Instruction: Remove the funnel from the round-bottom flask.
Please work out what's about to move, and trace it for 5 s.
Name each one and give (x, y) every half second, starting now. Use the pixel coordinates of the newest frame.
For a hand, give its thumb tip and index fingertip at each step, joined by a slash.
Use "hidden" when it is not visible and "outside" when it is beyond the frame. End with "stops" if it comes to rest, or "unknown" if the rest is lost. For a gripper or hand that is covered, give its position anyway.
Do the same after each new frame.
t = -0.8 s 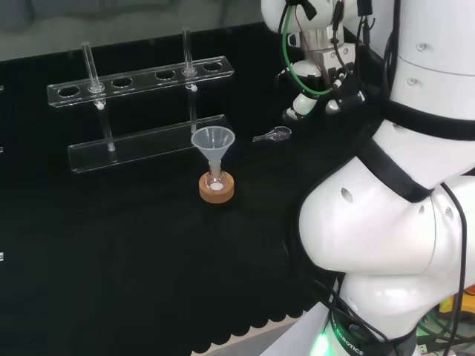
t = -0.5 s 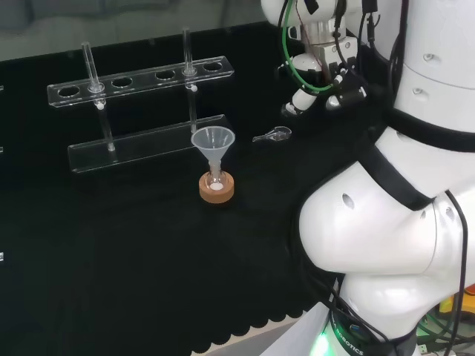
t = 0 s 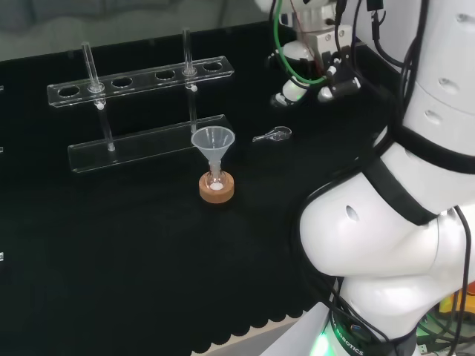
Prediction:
translucent plastic funnel: (213, 145) (213, 145) (213, 145) (213, 145) (213, 145) (213, 145) (213, 145) (213, 145) (212, 145) (212, 136) (212, 131)
white five-fingered robot hand: (275, 102)/(318, 99) (252, 105)/(299, 96) (232, 117)/(281, 103) (211, 128)/(263, 109) (205, 139)/(255, 116) (200, 148)/(246, 122) (206, 156)/(245, 129) (210, 159)/(242, 135) (215, 162)/(239, 141) (214, 156)/(237, 137) (214, 151)/(237, 133)

